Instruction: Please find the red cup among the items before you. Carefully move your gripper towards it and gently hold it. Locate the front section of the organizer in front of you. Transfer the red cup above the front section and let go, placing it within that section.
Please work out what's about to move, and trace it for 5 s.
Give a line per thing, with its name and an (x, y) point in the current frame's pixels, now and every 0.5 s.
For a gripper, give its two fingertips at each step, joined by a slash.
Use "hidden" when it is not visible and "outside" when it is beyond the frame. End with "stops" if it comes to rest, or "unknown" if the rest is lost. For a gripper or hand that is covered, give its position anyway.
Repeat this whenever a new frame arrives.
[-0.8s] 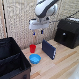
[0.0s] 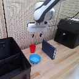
red cup: (33, 49) (33, 49) (33, 49) (33, 49) (32, 49) (32, 48) (33, 42) (33, 36) (31, 29) (26, 27) (19, 30)
gripper: (40, 36)/(34, 37) (39, 40)/(33, 41) (39, 44)/(32, 44) (40, 47)/(33, 47) (38, 48)/(34, 48) (36, 48)/(35, 48) (36, 41)/(36, 41) (37, 34)/(37, 34) (35, 27)/(35, 27) (32, 23)/(32, 23) (25, 26)/(25, 26)

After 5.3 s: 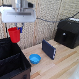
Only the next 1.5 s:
red cup: (14, 35) (11, 48) (9, 60) (13, 74)
gripper: (21, 31)/(21, 31) (17, 44)/(17, 44) (14, 57)/(14, 57) (14, 60)/(14, 60)

